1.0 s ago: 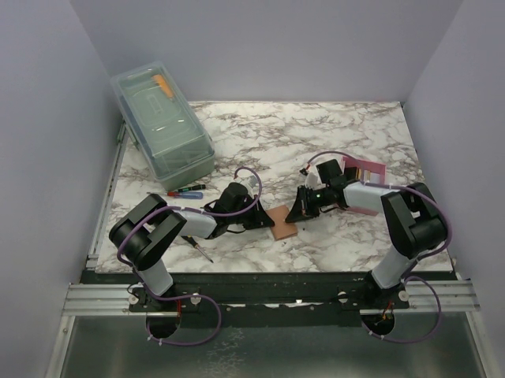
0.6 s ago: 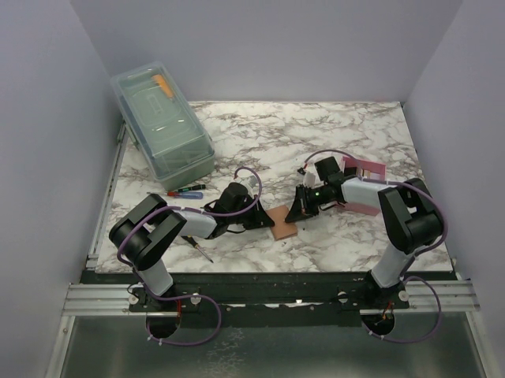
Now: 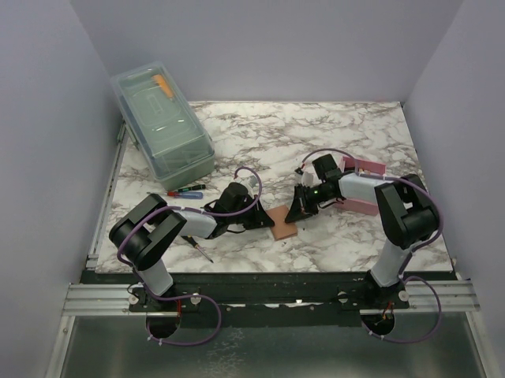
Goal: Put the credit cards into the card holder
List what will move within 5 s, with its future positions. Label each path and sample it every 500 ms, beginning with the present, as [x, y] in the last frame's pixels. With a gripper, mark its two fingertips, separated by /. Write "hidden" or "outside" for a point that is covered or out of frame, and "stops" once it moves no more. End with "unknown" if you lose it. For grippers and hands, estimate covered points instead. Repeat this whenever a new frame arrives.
robot's right gripper: [286, 221]/[286, 221] [286, 221]/[286, 221] [286, 221]/[286, 221] [286, 221]/[286, 221] [282, 226]/[282, 226] [278, 223]/[282, 224] [282, 210]/[290, 211] [281, 213]/[286, 213] [287, 214]/[291, 213] [288, 214]/[288, 214] [282, 213]/[282, 213]

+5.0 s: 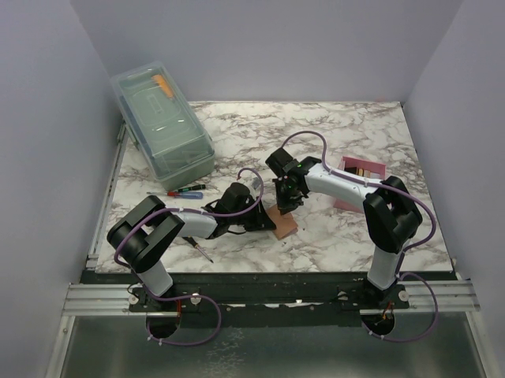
brown leather card holder: [282, 222] [282, 222] [282, 222] [282, 222] [282, 222] [283, 221] [284, 221] [285, 220] [277, 214] [253, 198] [239, 188]
robot's left gripper: [275, 226]/[275, 226] [275, 226]/[275, 226] [275, 226]/[275, 226] [275, 226]/[275, 226] [275, 227]/[275, 227] [274, 228]/[274, 228] [274, 228]/[274, 228] [271, 225]/[271, 225] [257, 211]/[261, 211] [239, 212]/[244, 212] [223, 205]/[229, 205]
robot's right gripper: [282, 213]/[282, 213] [283, 217]/[283, 217] [282, 217]/[282, 217] [280, 218]/[280, 218] [280, 219]/[280, 219] [283, 220]/[283, 220] [280, 220]/[280, 220] [279, 206]/[284, 209] [271, 220]/[295, 218] [263, 211]/[280, 208] [225, 185]/[248, 182]

